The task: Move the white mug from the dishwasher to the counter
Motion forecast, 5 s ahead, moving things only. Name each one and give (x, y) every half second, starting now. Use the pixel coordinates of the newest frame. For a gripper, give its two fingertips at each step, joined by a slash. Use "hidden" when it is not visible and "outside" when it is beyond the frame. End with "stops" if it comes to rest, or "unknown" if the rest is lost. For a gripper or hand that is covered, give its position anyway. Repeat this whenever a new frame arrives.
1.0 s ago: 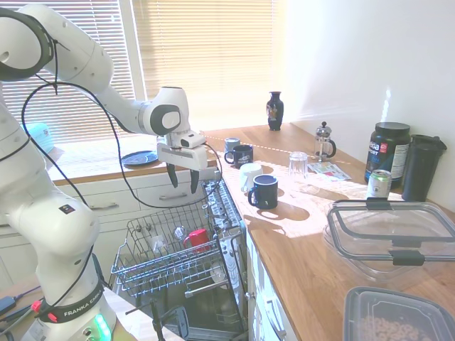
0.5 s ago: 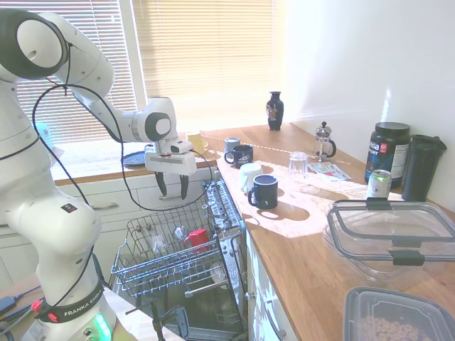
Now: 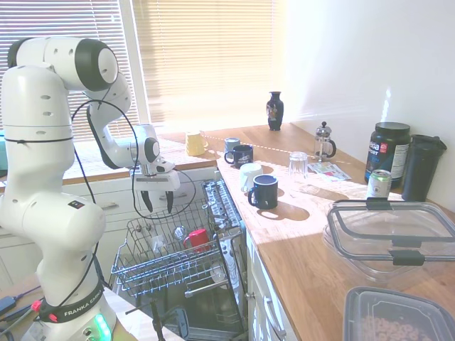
small white mug: (159, 244) (159, 244) (159, 244) (159, 244) (159, 244) (159, 244) (159, 243) (160, 235) (166, 219) (180, 191) (202, 167)
robot gripper: (151, 212)/(169, 213) (139, 231)/(158, 227) (141, 242)/(159, 238) (145, 250)/(163, 246) (147, 255)/(164, 251) (151, 255)/(161, 252) (153, 256)/(157, 255) (153, 250)/(157, 249) (159, 234)/(162, 233) (172, 205)/(175, 205) (193, 179)/(196, 179)

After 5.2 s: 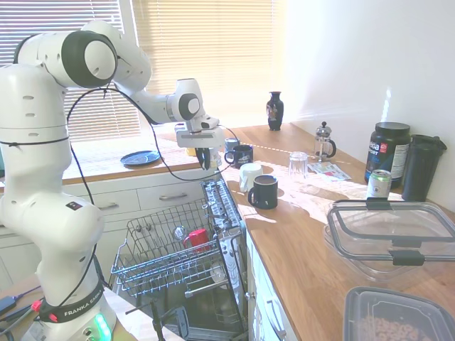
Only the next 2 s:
small white mug: (213, 158) (223, 165) (233, 171) (237, 174) (236, 175)
robot gripper: (203, 169)/(207, 170) (214, 175)/(218, 176) (225, 181)/(228, 182) (228, 180)/(234, 180) (228, 173)/(238, 175)

